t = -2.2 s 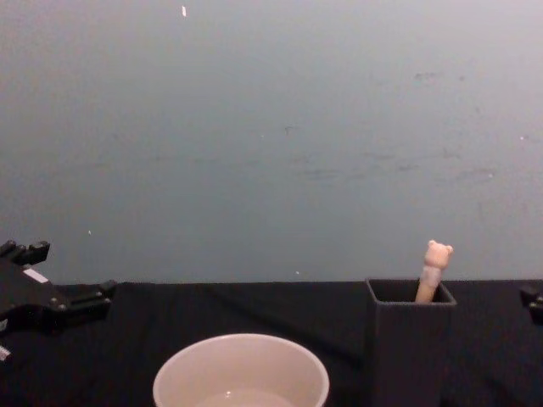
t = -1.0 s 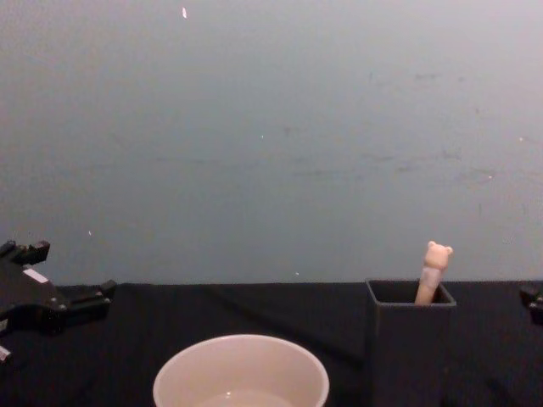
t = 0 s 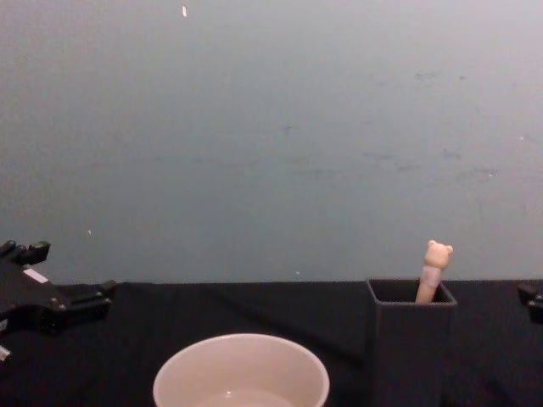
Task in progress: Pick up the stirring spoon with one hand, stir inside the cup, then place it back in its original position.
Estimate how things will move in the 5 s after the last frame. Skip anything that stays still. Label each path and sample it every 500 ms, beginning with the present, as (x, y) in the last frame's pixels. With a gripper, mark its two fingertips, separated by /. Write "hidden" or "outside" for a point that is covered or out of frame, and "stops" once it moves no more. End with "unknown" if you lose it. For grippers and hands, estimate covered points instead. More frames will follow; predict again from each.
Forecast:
spoon with bear-shaped handle: (418, 322) (418, 322) (418, 322) (418, 322) (418, 322) (418, 322) (418, 322) (417, 320) (409, 253) (397, 189) (337, 191)
robot's right gripper: (529, 293)/outside (493, 272)/outside (438, 271)/(493, 252) (401, 267)/(456, 252) (396, 272)/(451, 256) (403, 268)/(443, 256) (419, 264)/(433, 260) (417, 261)/(430, 257) (409, 192)/(422, 188) (417, 99)/(431, 96) (341, 101)/(354, 97)

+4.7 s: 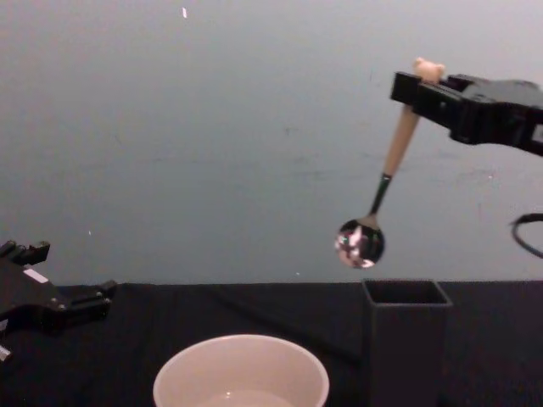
spoon with bear-shaped handle: (391, 164) (301, 209) (262, 291) (246, 322) (249, 332) (261, 351) (254, 358) (243, 343) (262, 337) (278, 349) (250, 362)
robot's right gripper: (399, 86)/(412, 82) (305, 129)/(319, 124) (256, 222)/(270, 212) (238, 255)/(253, 245) (239, 268)/(253, 257) (272, 273)/(285, 261) (233, 290)/(248, 276) (232, 271)/(246, 259) (249, 273)/(264, 262) (272, 278)/(286, 266) (240, 296)/(255, 282)

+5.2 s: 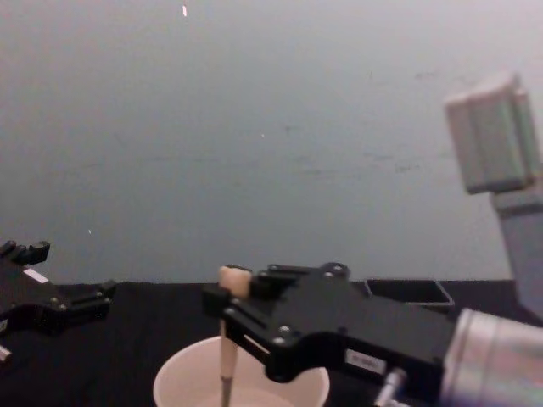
spoon with bear-shaped handle: (227, 365) (243, 335) (258, 333) (287, 346) (252, 376) (237, 345) (258, 328) (259, 333) (243, 348) (228, 362) (252, 326)
robot's right gripper: (214, 295)/(229, 281) (227, 265)/(242, 254) (246, 267)/(261, 257) (276, 279)/(289, 267) (240, 303)/(255, 290) (220, 274)/(235, 263) (250, 263)/(264, 254) (261, 261)/(275, 252) (267, 286)/(282, 274) (215, 292)/(230, 279) (240, 262)/(255, 252)

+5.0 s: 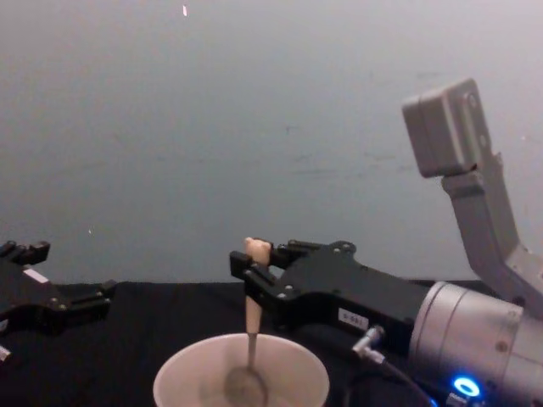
spoon with bear-shaped handle: (252, 326) (263, 321) (323, 235) (383, 150) (422, 173) (423, 225) (420, 282) (417, 308) (418, 326) (421, 327) (423, 323)
robot's right gripper: (240, 262)/(255, 252) (253, 254)/(267, 245) (283, 137)/(299, 130) (386, 49)/(400, 45) (434, 95)/(447, 89) (424, 152)/(437, 146) (414, 211)/(427, 206) (411, 242)/(424, 237) (412, 265)/(425, 260) (414, 270)/(427, 266) (401, 276)/(434, 264)

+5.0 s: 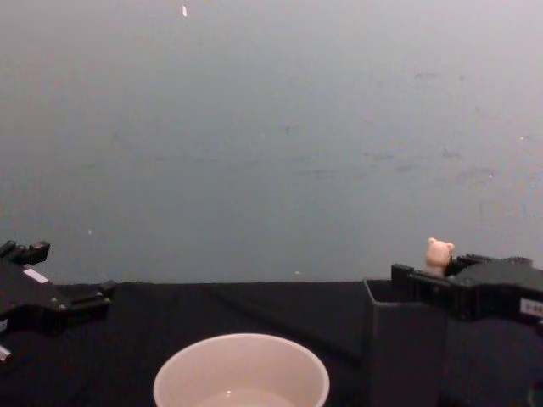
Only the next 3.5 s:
robot's right gripper: (401, 276)/(434, 264) (390, 279)/(446, 258) (428, 169)/(491, 156) (463, 272)/(530, 250) (456, 306)/(521, 281) stops

